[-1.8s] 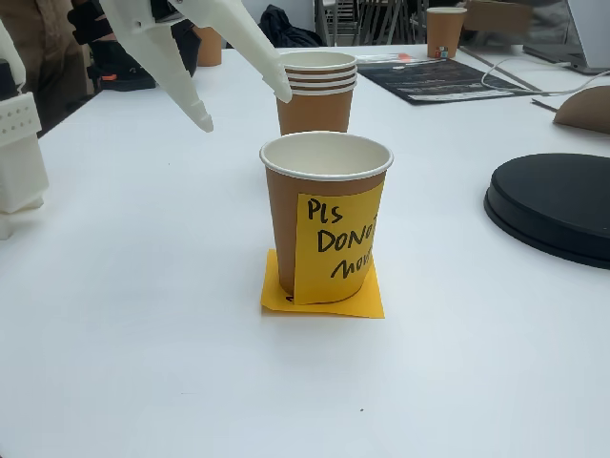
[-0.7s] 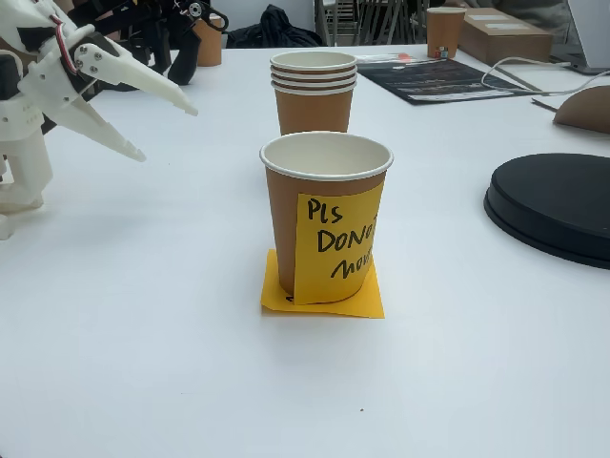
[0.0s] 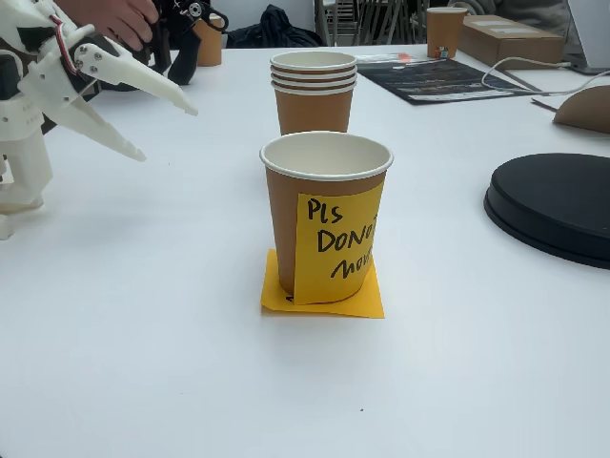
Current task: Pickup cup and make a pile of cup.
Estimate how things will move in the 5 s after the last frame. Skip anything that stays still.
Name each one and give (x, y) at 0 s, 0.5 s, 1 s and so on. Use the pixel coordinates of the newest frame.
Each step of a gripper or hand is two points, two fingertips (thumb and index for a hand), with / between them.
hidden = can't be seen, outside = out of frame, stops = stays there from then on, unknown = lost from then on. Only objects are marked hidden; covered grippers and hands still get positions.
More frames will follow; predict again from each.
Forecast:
brown cardboard box: (510, 42) (509, 41) (504, 41) (505, 34) (505, 27) (440, 14) hidden hidden hidden hidden hidden
white robot gripper: (144, 159)/(196, 114) (144, 159)/(196, 114) (144, 158)/(197, 113) (143, 156)/(197, 111) (143, 153)/(196, 110) (178, 83)/(234, 30) outside outside outside (230, 80)/(316, 53) (242, 108)/(330, 92)
human hand on the left: (143, 11)/(156, 20) (221, 22)/(222, 52) (222, 21)/(212, 52) (222, 13)/(210, 43) (222, 5)/(209, 33) (200, 1)/(210, 17) outside outside outside outside outside

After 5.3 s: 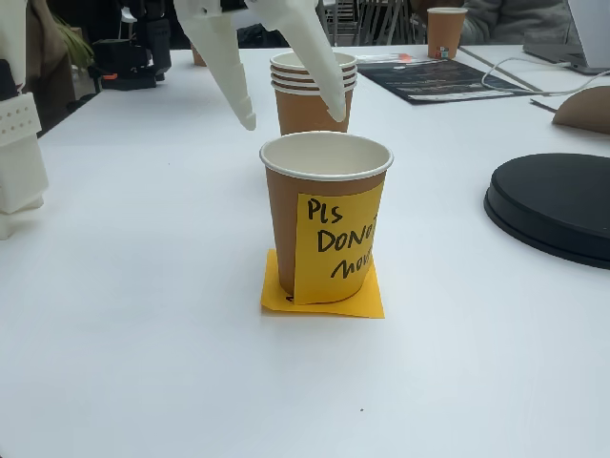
brown paper cup with yellow note: (326, 217) (326, 217) (326, 217) (326, 217) (326, 217) (326, 217) (319, 212) (321, 199) (323, 174) (315, 100) (305, 23)
white robot gripper: (252, 129)/(340, 120) (260, 146)/(349, 139) (259, 147)/(348, 139) (255, 179)/(336, 177) (252, 212)/(324, 215) (262, 216)/(322, 219) (266, 216)/(284, 218) (268, 205)/(277, 206) (269, 184)/(279, 183) (263, 120)/(272, 115) (259, 61)/(269, 53)
human hand on the left: outside outside outside outside (250, 14)/(244, 38) (255, 12)/(246, 38) (255, 11)/(246, 38) (249, 7)/(236, 28) (243, 3)/(227, 17) outside outside

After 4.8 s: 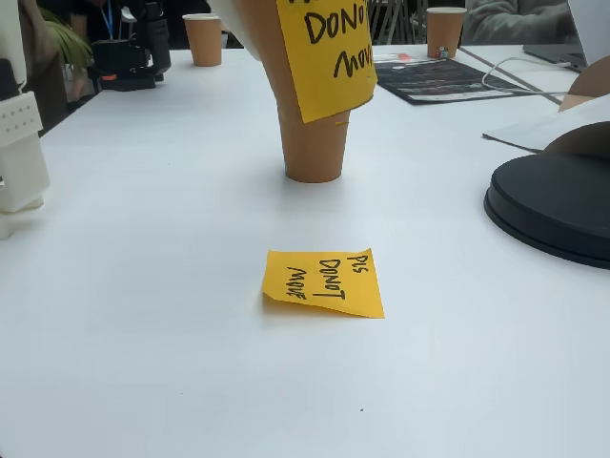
brown paper cup with yellow note: (312, 38) (295, 0) hidden hidden hidden hidden hidden (298, 0) stops
white robot gripper: (259, 61)/(269, 53) outside outside outside outside outside outside outside (268, 10)/(277, 5) (268, 19)/(277, 14) (267, 23)/(276, 18)
human hand on the right: outside (564, 19)/(562, 40) (522, 34)/(509, 42) (520, 46)/(503, 46) (537, 33)/(522, 33) (549, 24)/(537, 26) (560, 17)/(550, 22) (566, 12)/(559, 20) outside outside outside

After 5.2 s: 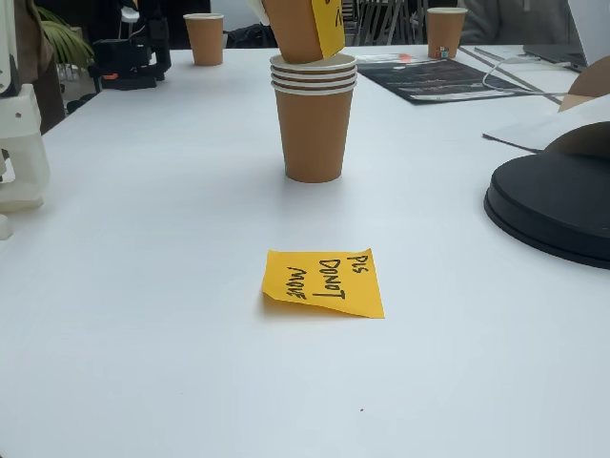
brown paper cup with yellow note: (297, 6) (302, 23) (303, 31) (304, 40) (305, 49) (301, 61) (302, 78) (306, 85) (311, 89) (316, 94) (316, 94)
white robot gripper: (267, 25)/(275, 20) (269, 40)/(279, 33) (269, 43)/(286, 33) (269, 46)/(293, 32) (270, 49)/(300, 32) (263, 62)/(307, 37) (260, 66)/(316, 34) (258, 63)/(319, 32) (257, 58)/(320, 31) (255, 54)/(321, 30) (244, 50)/(316, 23)

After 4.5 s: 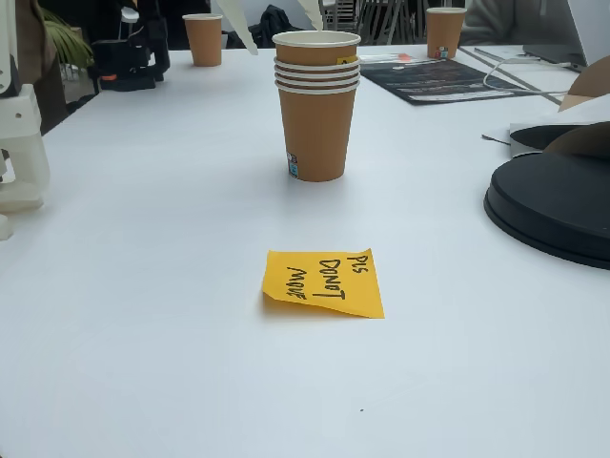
white robot gripper: (255, 54)/(321, 30) (244, 50)/(316, 23) (232, 47)/(310, 17) (201, 46)/(279, 14) (174, 47)/(211, 36) (151, 61)/(161, 60) (151, 77)/(156, 75) (145, 119)/(151, 118) (144, 130)/(149, 126) (144, 132)/(149, 127) (145, 144)/(149, 139)
human hand on the left: outside outside outside outside outside (186, 2)/(196, 10) (195, 5)/(204, 21) (206, 10)/(206, 41) (207, 13)/(205, 46) (208, 16)/(205, 49) (205, 23)/(206, 56)

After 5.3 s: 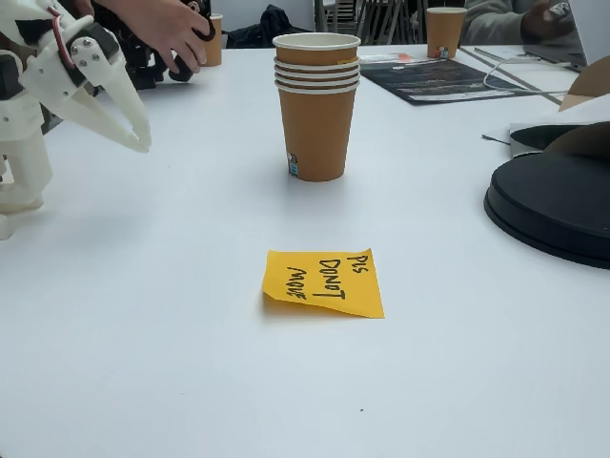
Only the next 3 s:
human hand on the left: (206, 28)/(204, 62) (195, 46)/(205, 56) (202, 52)/(206, 73) (202, 51)/(205, 73) (196, 48)/(203, 69) (191, 45)/(201, 65) outside
human hand on the right: (551, 6)/(569, 23) (544, 10)/(578, 28) (551, 9)/(581, 22) (563, 3)/(585, 10) outside outside outside

